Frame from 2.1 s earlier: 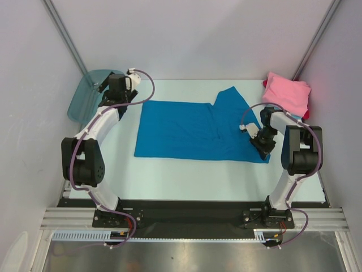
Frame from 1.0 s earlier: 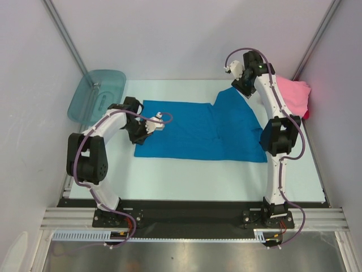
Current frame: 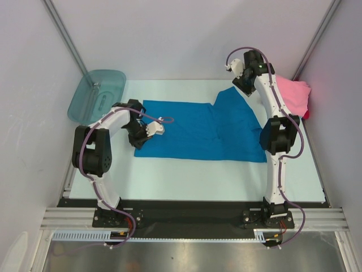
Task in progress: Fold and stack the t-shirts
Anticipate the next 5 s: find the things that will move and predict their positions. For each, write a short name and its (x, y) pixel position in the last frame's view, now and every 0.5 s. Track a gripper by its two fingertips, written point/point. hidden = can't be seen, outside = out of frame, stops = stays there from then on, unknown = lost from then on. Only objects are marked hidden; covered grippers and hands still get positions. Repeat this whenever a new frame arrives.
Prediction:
blue t-shirt: (204, 130) (204, 130) (202, 130) (197, 132) (193, 133) stops
robot's left gripper: (140, 149)/(140, 149) (140, 154)/(140, 154) (137, 157)/(137, 157) (131, 159)/(131, 159) (118, 146)/(123, 159) (124, 101)/(136, 112) (135, 102)/(147, 113) stops
robot's right gripper: (248, 94)/(254, 88) (247, 94)/(253, 87) (247, 93)/(253, 87) (247, 92)/(252, 86) (246, 94)/(254, 86) (244, 100)/(252, 96) (243, 115)/(243, 115) (246, 122)/(246, 122) (248, 131)/(248, 131) (245, 132)/(245, 132) (245, 134)/(245, 134)

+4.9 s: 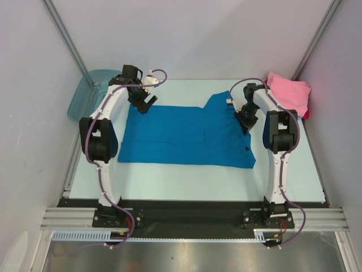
blue t-shirt: (191, 134) (191, 134) (197, 133) (200, 133) stops
robot's left gripper: (136, 100)/(147, 112) (135, 100)/(147, 112) (135, 99)/(146, 112) (135, 99)/(147, 112) (134, 99)/(147, 109) (136, 93)/(151, 98) (137, 102)/(151, 106) (136, 105)/(150, 110) (133, 101)/(147, 108) (124, 85)/(140, 95) (132, 88)/(146, 98)
robot's right gripper: (244, 134)/(244, 134) (247, 134)/(247, 134) (254, 133)/(254, 133) (256, 132)/(256, 132) (233, 110)/(246, 102) (237, 83)/(253, 79) (228, 90)/(245, 86) (230, 88)/(246, 84) (230, 95)/(244, 93) (238, 100)/(250, 99) (236, 101)/(247, 101)

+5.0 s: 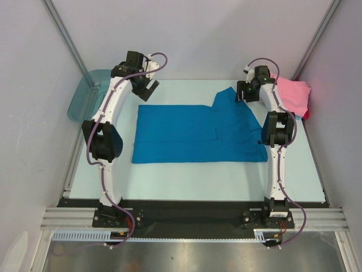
robot's left gripper: (132, 88)/(146, 98) (132, 88)/(147, 99) (137, 88)/(151, 100) (139, 90)/(152, 100) (139, 90)/(152, 101) (138, 90)/(151, 101) stops
robot's right gripper: (236, 102)/(246, 102) (237, 104)/(242, 104) (241, 105)/(241, 105) (234, 101)/(234, 101) (233, 106)/(233, 106) (237, 116)/(237, 116) (241, 111)/(248, 107) (249, 115)/(255, 113) (249, 118)/(254, 117) (254, 118)/(262, 118) (253, 121)/(258, 122)

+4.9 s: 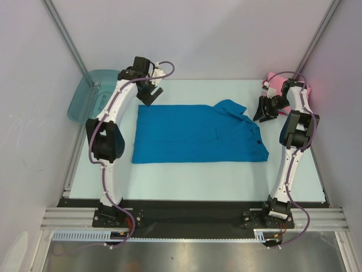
robot's left gripper: (137, 93)/(149, 104) (140, 93)/(151, 104) (141, 93)/(153, 105) (141, 93)/(153, 104) (142, 94)/(153, 106) (142, 93)/(153, 105) (141, 92)/(153, 104) (141, 92)/(153, 104) (142, 92)/(153, 104) (142, 93)/(153, 106) (144, 94)/(155, 106)
robot's right gripper: (254, 120)/(260, 121) (252, 120)/(254, 121) (249, 120)/(251, 122) (249, 122)/(249, 122) (250, 114)/(250, 114) (255, 118)/(255, 118) (257, 119)/(257, 119) (255, 119)/(263, 117) (249, 102)/(255, 102) (241, 110)/(245, 111) (248, 110)/(253, 111)

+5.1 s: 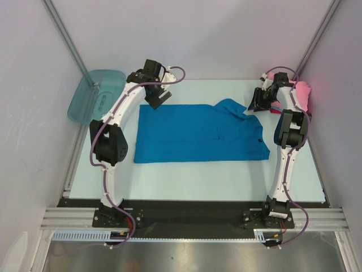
robot's left gripper: (145, 94)/(156, 106) (145, 95)/(155, 108) (146, 93)/(156, 106) (146, 92)/(156, 105) (145, 100)/(154, 110) (146, 105)/(153, 112) (151, 99)/(157, 107) (148, 94)/(153, 104) (145, 97)/(150, 107) (146, 107)/(149, 117) (144, 98)/(149, 107)
robot's right gripper: (248, 109)/(253, 111) (245, 106)/(250, 108) (242, 106)/(245, 107) (244, 108)/(244, 108) (252, 107)/(252, 107) (260, 93)/(260, 93) (251, 100)/(251, 100) (254, 99)/(254, 99) (254, 97)/(254, 97) (253, 96)/(253, 96) (252, 94)/(252, 94)

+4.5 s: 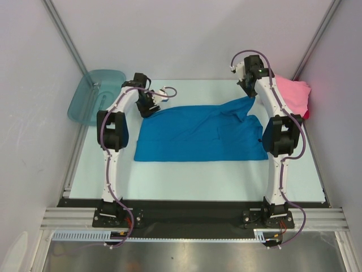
robot's left gripper: (146, 108)/(149, 118) (144, 98)/(149, 107) (143, 98)/(149, 103) (142, 105)/(149, 106) (143, 105)/(150, 106) (147, 106)/(154, 108) (144, 105)/(152, 107) (143, 105)/(150, 107) (143, 107)/(149, 108) (146, 109)/(147, 109) (147, 109)/(147, 109)
robot's right gripper: (253, 96)/(253, 96) (252, 94)/(252, 94) (250, 94)/(250, 94) (248, 95)/(248, 95) stops

